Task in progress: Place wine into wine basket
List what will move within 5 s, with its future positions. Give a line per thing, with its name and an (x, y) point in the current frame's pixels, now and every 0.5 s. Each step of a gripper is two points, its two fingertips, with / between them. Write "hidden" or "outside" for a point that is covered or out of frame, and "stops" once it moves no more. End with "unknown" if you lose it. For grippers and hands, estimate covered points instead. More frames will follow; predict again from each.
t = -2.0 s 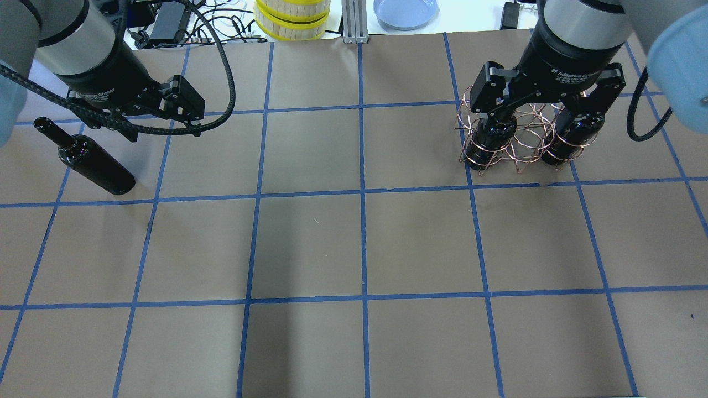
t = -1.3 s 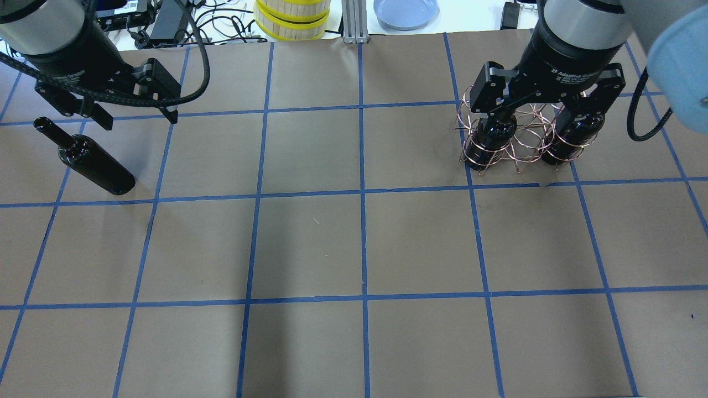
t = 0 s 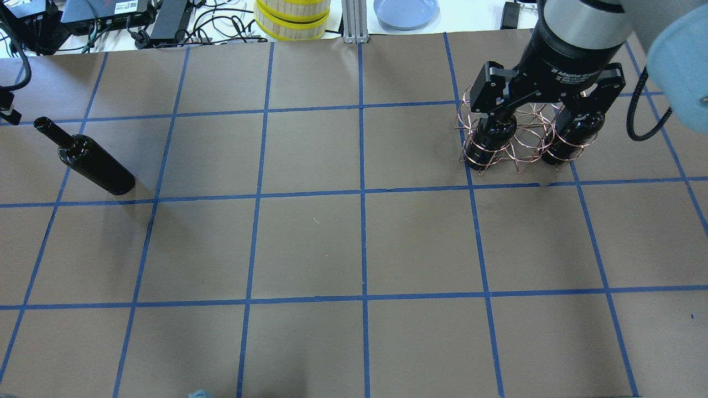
dark wine bottle: (90, 159) (90, 159) (90, 159) (90, 159) (90, 159) (90, 159) (90, 159) (92, 150) (129, 153) (203, 201) (273, 232)
robot's left gripper: outside/(14, 119) outside/(42, 124) (29, 125)/(71, 121) (34, 133)/(76, 130) (36, 136)/(75, 133) (49, 137)/(71, 135) (54, 137)/(69, 136) (55, 127)/(71, 127) (89, 124)/(106, 124) (175, 175)/(193, 174) (252, 213)/(271, 212)

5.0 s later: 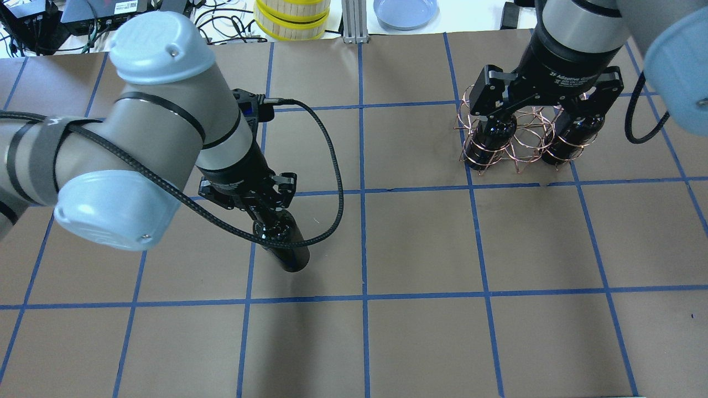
dark wine bottle: (279, 234) (308, 242) (324, 247) (324, 256) (325, 259) (325, 260) (325, 261) (325, 261) (325, 261) hidden hidden
robot's left gripper: (256, 214)/(275, 214) (290, 225)/(308, 225) (307, 229)/(325, 230) (309, 238)/(327, 238) (309, 240)/(327, 240) (309, 241)/(327, 241) (295, 236)/(338, 236) (270, 200)/(319, 199) (173, 153)/(225, 150) (94, 132)/(149, 125) (114, 126)/(172, 115)
robot's right gripper: (488, 125)/(556, 128) (488, 125)/(555, 128) (488, 125)/(555, 128) (488, 125)/(556, 128) (488, 125)/(556, 128) (488, 126)/(556, 129) (481, 165)/(543, 167) (449, 194)/(504, 195) (408, 201)/(463, 204) (341, 191)/(398, 193) (307, 214)/(361, 219)

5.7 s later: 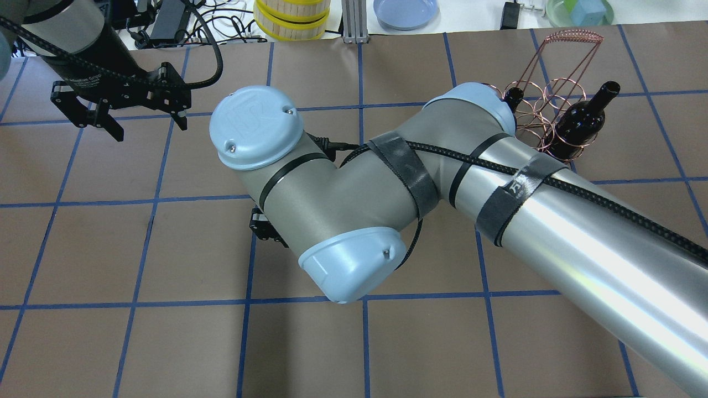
dark wine bottle: hidden hidden (327, 259) (379, 210) (449, 166) (532, 131) (565, 100) (559, 86) (557, 93) (553, 99) (547, 104)
robot's left gripper: (124, 136)/(182, 125) (127, 142)/(184, 132) (127, 142)/(185, 132) (127, 142)/(185, 132) (129, 145)/(186, 135) (135, 151)/(191, 141) stops
robot's right gripper: (293, 233)/(342, 236) (310, 237)/(334, 237) (315, 236)/(333, 235) (348, 187)/(367, 186) (448, 134)/(469, 132) (564, 92)/(586, 90) (591, 51)/(613, 49) (588, 42)/(608, 39) (584, 49)/(603, 45) (574, 57)/(593, 53) (566, 60)/(584, 56)

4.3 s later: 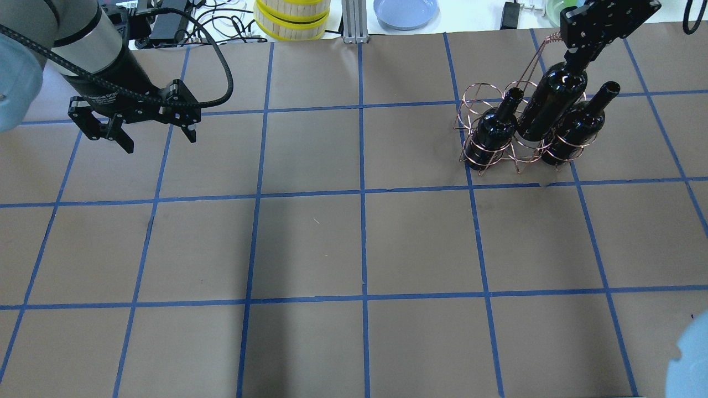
dark wine bottle: (554, 97) (549, 103) (544, 109) (538, 117) (536, 122) (536, 127) stops
robot's right gripper: (578, 54)/(598, 51) (568, 59)/(586, 55) (561, 64)/(578, 60) (552, 76)/(568, 71) (551, 80)/(567, 75) (548, 75)/(587, 64) (563, 74)/(620, 60) (519, 98)/(587, 88) (482, 124)/(548, 114) (514, 107)/(580, 101) (512, 107)/(579, 105)

